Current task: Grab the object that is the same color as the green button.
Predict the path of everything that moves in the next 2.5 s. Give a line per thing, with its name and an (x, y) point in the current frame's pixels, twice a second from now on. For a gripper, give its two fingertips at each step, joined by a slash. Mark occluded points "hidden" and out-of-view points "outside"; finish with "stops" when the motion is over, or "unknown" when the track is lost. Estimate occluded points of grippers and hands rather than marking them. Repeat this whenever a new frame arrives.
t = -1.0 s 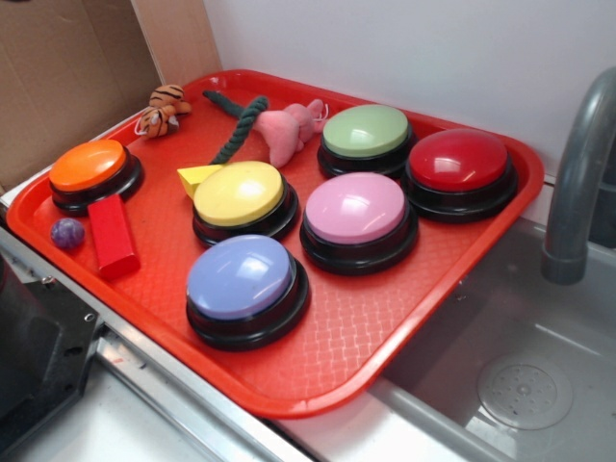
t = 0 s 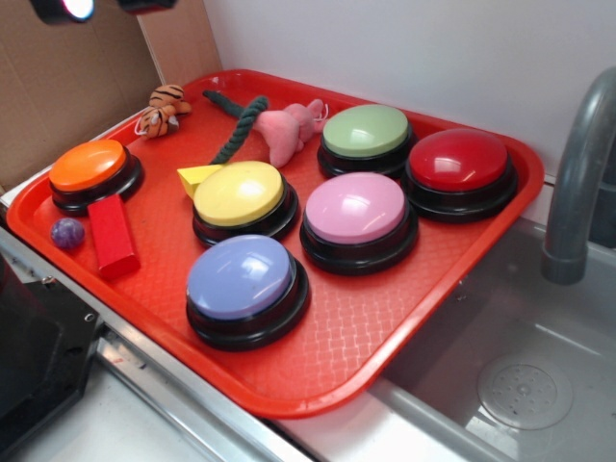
dark green rope: (239, 121) (239, 121) (239, 121) (239, 122) (239, 125) (218, 119)
pink plush toy: (287, 129) (287, 129) (287, 129) (286, 129) (284, 130) (274, 134)
robot's right gripper: (79, 20)/(146, 8) (155, 53)/(226, 28) (222, 94)/(282, 64) (238, 131)/(289, 99) (246, 134)/(273, 116) (234, 121)/(258, 112)

